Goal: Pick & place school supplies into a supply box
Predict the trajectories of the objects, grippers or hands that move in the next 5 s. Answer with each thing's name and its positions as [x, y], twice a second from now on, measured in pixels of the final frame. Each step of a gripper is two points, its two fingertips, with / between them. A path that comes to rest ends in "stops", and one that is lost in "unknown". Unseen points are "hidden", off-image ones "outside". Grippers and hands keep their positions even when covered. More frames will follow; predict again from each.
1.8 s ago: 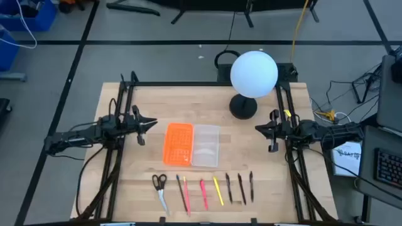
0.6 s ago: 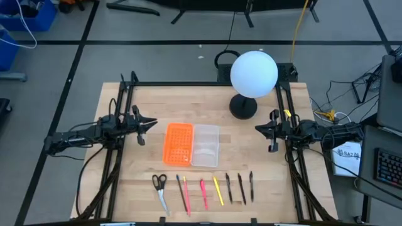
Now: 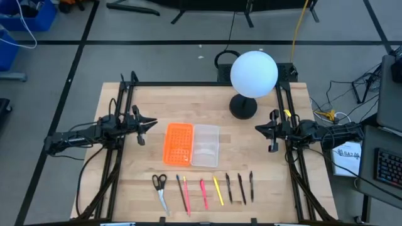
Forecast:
robot's left gripper: [157, 119]/[158, 122] [157, 119]/[158, 122] [157, 119]/[158, 122] [157, 119]/[158, 122] [156, 117]/[156, 120] [158, 124]/[159, 126] [161, 143]/[161, 144] [163, 175]/[163, 176] [162, 185]/[163, 185] [156, 177]/[163, 177] [156, 180]/[163, 179]

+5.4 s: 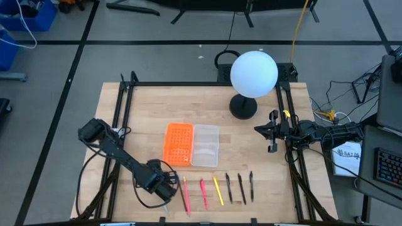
black-handled scissors: [161, 191] [161, 192] [160, 192] [162, 185] [165, 174] [182, 152] [193, 147] [202, 143] stops
robot's left gripper: [155, 179]/[163, 179] [156, 180]/[163, 180] [161, 177]/[163, 177] [161, 178]/[164, 178] [168, 156]/[170, 156] [185, 136]/[187, 136] [201, 135]/[203, 135] [206, 132]/[208, 133] [204, 132]/[206, 132] stops

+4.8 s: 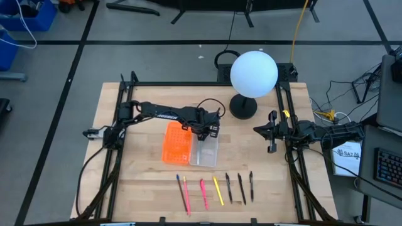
robot's left gripper: [203, 131]/[205, 131] [203, 133]/[206, 134] [202, 131]/[208, 134] [205, 121]/[208, 127] [186, 123]/[186, 124] [170, 128]/[170, 128] [165, 132]/[165, 132] [160, 131]/[160, 131] [161, 121]/[161, 123] stops
robot's right gripper: [253, 129]/[253, 129] [253, 129]/[253, 129] [253, 129]/[253, 129] [253, 129]/[253, 129] [253, 130]/[253, 130] [253, 129]/[253, 129] [255, 128]/[255, 128] [254, 129]/[254, 129] [251, 124]/[251, 124] [240, 136]/[240, 136] [248, 177]/[248, 177]

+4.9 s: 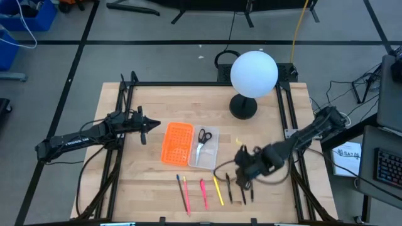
black pen: [251, 186] [251, 186] [251, 186] [251, 186] [253, 190] [253, 188] [243, 171] [220, 159] [208, 148] [205, 142] [203, 143]
robot's right gripper: [245, 172]/[245, 172] [255, 189]/[255, 189] [249, 193]/[255, 191] [252, 191]/[259, 190] [261, 188]/[265, 187] [263, 188]/[264, 187] [241, 171]/[241, 171] [217, 154]/[217, 154] [211, 140]/[212, 140] [203, 143]/[203, 143] [202, 142]/[203, 142]

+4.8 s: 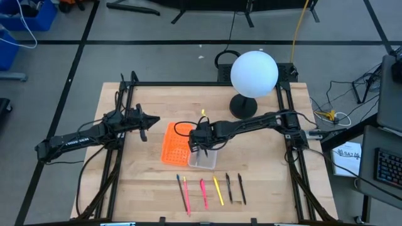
robot's left gripper: [160, 118]/[160, 119] [160, 118]/[160, 119] [160, 118]/[160, 119] [160, 119]/[160, 120] [160, 119]/[160, 120] [160, 121]/[161, 122] [160, 119]/[161, 120] [160, 118]/[160, 118] [160, 124]/[160, 125] [166, 146]/[166, 146] [163, 172]/[163, 172]
robot's right gripper: [203, 144]/[203, 143] [202, 141]/[203, 141] [204, 145]/[205, 145] [203, 143]/[205, 143] [202, 132]/[205, 131] [225, 128]/[225, 128] [234, 132]/[234, 132] [240, 136]/[240, 136] stops

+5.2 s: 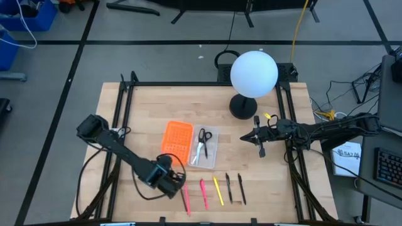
dark pencil with blue eraser: [182, 193] [182, 193] [182, 193] [175, 193] [175, 191] [184, 178] [196, 153] [197, 141] [197, 143] stops
robot's left gripper: [170, 175]/[170, 175] [175, 175]/[181, 176] [175, 178]/[182, 179] [175, 176]/[180, 177] [178, 175]/[179, 175] [190, 162]/[191, 162] [201, 134]/[202, 134] [201, 127]/[202, 127] [200, 130]/[201, 131] [202, 130]/[204, 131] [199, 127]/[204, 129]

